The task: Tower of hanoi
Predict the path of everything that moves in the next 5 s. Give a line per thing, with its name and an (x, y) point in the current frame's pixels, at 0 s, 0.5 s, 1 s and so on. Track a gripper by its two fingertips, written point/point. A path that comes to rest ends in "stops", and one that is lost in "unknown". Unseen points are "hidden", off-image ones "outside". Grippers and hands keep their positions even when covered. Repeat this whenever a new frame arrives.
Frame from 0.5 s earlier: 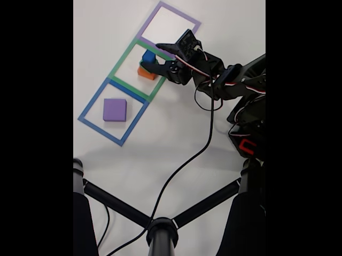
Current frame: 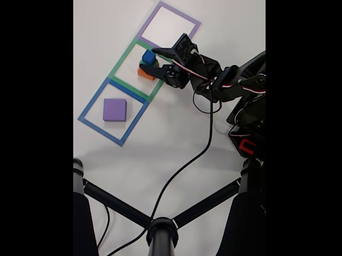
small blue cube: (149, 57) (147, 51) (145, 45) (148, 46) (158, 57) (145, 74) (121, 92) (114, 103) (112, 105) stops
black robot gripper: (139, 65)/(152, 50) (138, 57)/(148, 44) (137, 50)/(145, 38) (140, 51)/(148, 39) (152, 65)/(159, 49) (139, 82)/(145, 66) (115, 99)/(119, 85) (109, 109)/(112, 96) (107, 111)/(110, 98) (107, 112)/(110, 99) (108, 115)/(111, 99)

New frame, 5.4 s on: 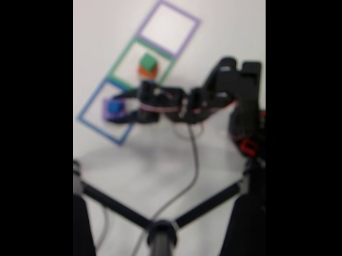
black robot gripper: (107, 119)/(112, 98) (96, 106)/(100, 87) (127, 67)/(130, 59) (185, 39)/(190, 34) (181, 51)/(197, 33) (155, 61)/(176, 39) (146, 69)/(165, 45) (143, 73)/(161, 49) (139, 75)/(157, 50) (140, 74)/(156, 52) (141, 68)/(153, 53)

